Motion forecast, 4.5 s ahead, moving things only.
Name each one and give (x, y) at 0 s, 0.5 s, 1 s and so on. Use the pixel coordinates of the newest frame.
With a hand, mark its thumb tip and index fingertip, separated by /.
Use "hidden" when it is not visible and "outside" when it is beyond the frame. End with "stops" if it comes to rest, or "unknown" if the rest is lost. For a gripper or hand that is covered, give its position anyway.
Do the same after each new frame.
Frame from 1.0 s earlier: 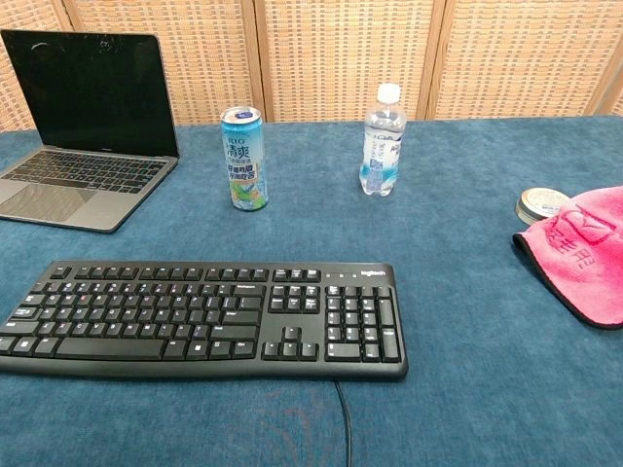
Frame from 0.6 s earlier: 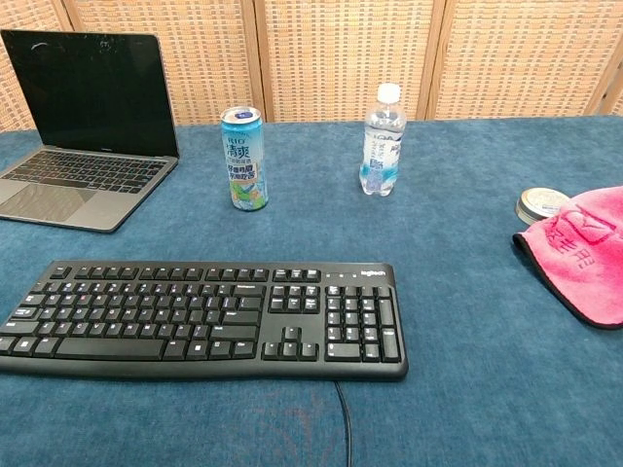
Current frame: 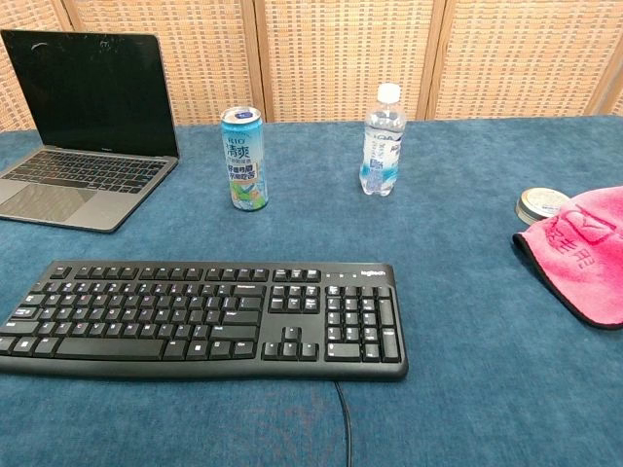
robot hand: outside outside outside (0, 289)/(12, 255) (0, 326)/(31, 299) (0, 334)/(39, 309) (0, 336)/(43, 312) (0, 338)/(47, 315) (2, 321)/(47, 294) (11, 261)/(41, 222)

